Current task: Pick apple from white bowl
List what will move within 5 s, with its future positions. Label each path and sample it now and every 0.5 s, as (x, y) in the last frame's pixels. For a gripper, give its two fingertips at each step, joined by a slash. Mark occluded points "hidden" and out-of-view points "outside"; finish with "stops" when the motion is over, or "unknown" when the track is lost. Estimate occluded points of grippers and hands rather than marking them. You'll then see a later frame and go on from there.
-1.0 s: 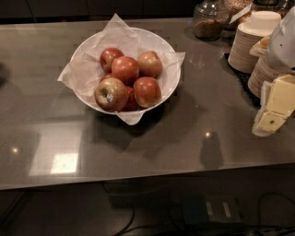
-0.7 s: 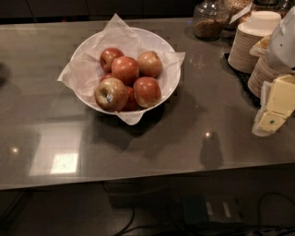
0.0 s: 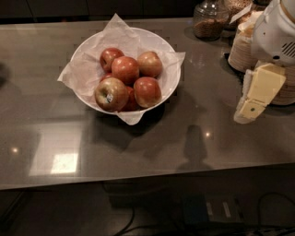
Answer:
robot gripper: (239, 119)/(240, 29) (226, 116)/(226, 37) (199, 109)/(197, 39) (192, 111)/(193, 41) (174, 112)/(177, 53) (165, 110)/(169, 54) (159, 107)/(162, 53) (157, 105)/(157, 54) (155, 105)/(154, 56) (152, 103)/(151, 65) (150, 104)/(149, 71)

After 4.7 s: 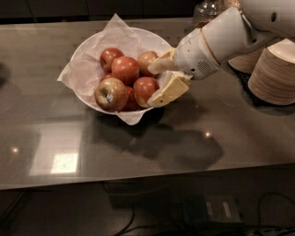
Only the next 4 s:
red apple: (147, 92) (147, 92) (147, 92) (147, 92) (147, 92) (147, 92) (147, 92) (148, 83) (150, 73)
robot gripper: (151, 103)/(150, 69) (149, 104)/(148, 72) (148, 105)/(147, 75) (147, 105)/(145, 76) (146, 104)/(145, 76) (145, 103)/(145, 79) (145, 103)/(144, 79) (147, 95)/(146, 68) (149, 86)/(147, 58)

